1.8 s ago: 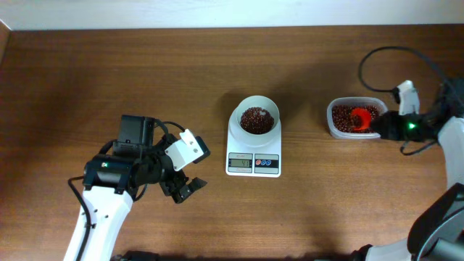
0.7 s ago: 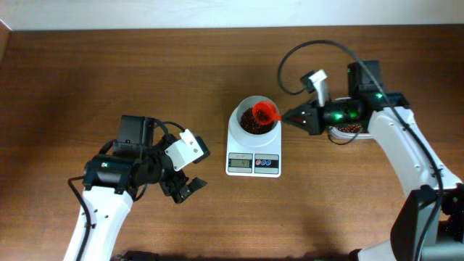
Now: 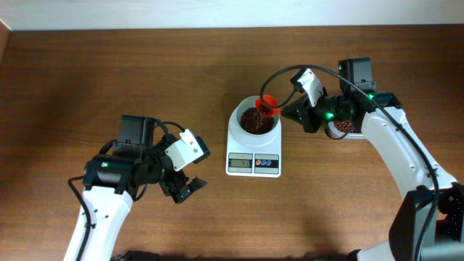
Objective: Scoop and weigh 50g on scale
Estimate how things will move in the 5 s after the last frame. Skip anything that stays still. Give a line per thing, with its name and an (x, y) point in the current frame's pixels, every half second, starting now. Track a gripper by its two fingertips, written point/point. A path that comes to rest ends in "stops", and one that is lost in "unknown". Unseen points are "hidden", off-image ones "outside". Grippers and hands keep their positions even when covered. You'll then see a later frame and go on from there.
red measuring scoop: (278, 108) (276, 107) (274, 109) (268, 109) (306, 100) (347, 101) (355, 121) (378, 123) (369, 110) (299, 104) (276, 110)
robot's right gripper: (283, 112)/(283, 111) (281, 111)/(281, 111) (281, 112)/(281, 112) (273, 111)/(273, 111) (273, 111)/(273, 111) (365, 119)/(366, 119) (357, 130)/(358, 130) (379, 126)/(380, 126) (376, 115)/(377, 115) (305, 107)/(305, 107) (282, 112)/(282, 112)

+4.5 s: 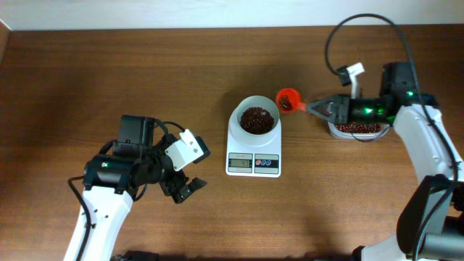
red measuring scoop: (300, 104) (276, 110) (274, 109) (273, 108) (311, 111) (375, 115) (370, 102) (302, 93) (286, 103) (270, 114) (263, 119)
robot's right gripper: (309, 108)/(309, 108) (282, 113)/(282, 113) (280, 110)/(280, 110) (279, 111)/(279, 111) (307, 102)/(307, 102) (376, 120)/(376, 120) (373, 111)/(373, 111) (305, 96)/(305, 96) (274, 113)/(274, 113) (275, 113)/(275, 113) (263, 123)/(263, 123)

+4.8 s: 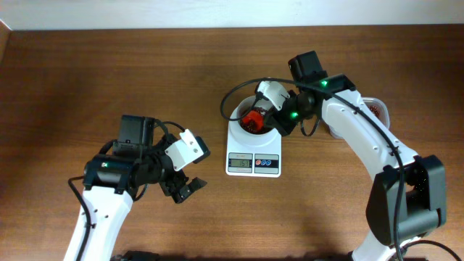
red measuring scoop: (261, 120) (266, 116) (269, 112) (273, 107) (275, 105) (275, 109) (286, 116) (335, 129) (383, 143) (382, 171) (357, 205)
robot's right gripper: (265, 122)/(265, 122) (272, 114)/(272, 114) (279, 112)/(279, 112) (276, 110)/(276, 110) (278, 106)/(278, 106) (280, 111)/(280, 111) (294, 108)/(294, 108) (378, 122)/(378, 122) (402, 104)/(402, 104) (362, 192)/(362, 192) (349, 205)/(353, 211)

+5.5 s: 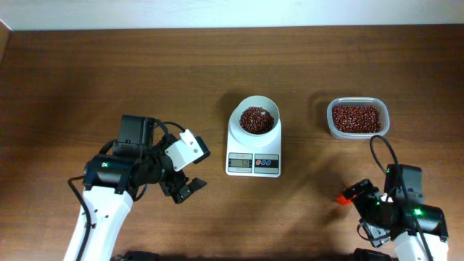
red measuring scoop: (355, 203) (358, 215) stops
robot's left gripper: (187, 152)/(205, 184) (187, 152)/(205, 184) (187, 152)/(205, 184) (187, 152)/(205, 184) (187, 152)/(205, 184) (187, 152)/(205, 184) (187, 152)/(205, 184) (187, 152)/(205, 184) (173, 172)/(197, 207) (154, 212)/(186, 249) (137, 182)/(183, 209)
robot's right gripper: (346, 194)/(365, 227) (341, 191)/(355, 226) (340, 166)/(348, 198) (347, 164)/(366, 183) (337, 155)/(365, 156) (329, 160)/(364, 154) stops

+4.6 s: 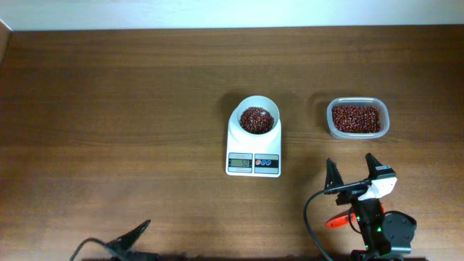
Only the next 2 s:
robot's left gripper: (152, 218)/(185, 254) (132, 158)/(179, 176) (140, 155)/(180, 161) (145, 156)/(183, 164) (145, 156)/(183, 164)

